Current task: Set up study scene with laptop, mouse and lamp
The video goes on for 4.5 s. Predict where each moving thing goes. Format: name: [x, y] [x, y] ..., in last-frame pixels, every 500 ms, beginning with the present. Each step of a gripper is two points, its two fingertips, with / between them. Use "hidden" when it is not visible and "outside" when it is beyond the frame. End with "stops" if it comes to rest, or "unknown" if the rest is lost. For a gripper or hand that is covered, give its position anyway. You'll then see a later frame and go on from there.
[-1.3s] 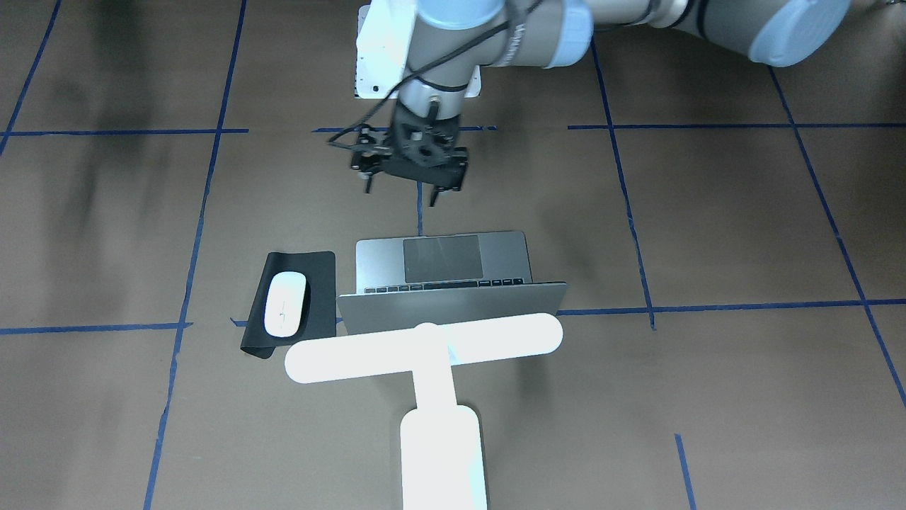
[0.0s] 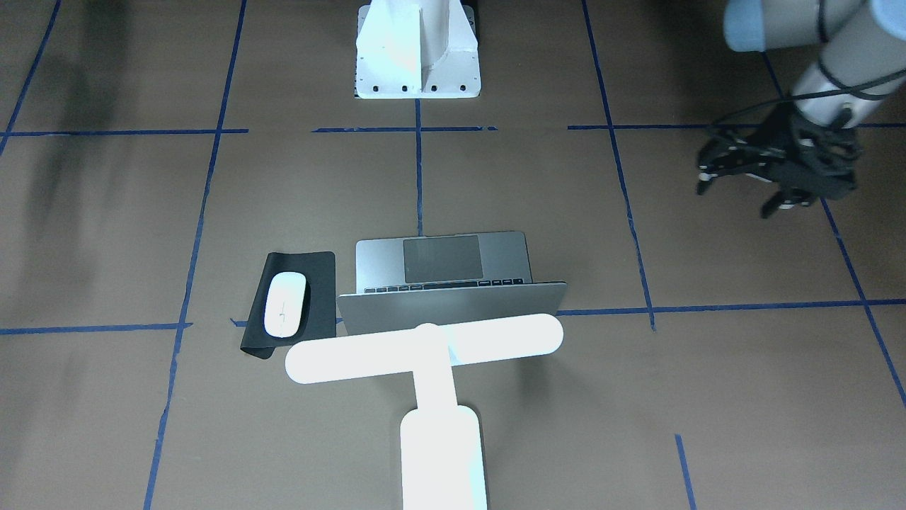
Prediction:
robot's left gripper: [786, 212]/[726, 191] outside/[864, 173] outside outside outside outside outside outside outside outside

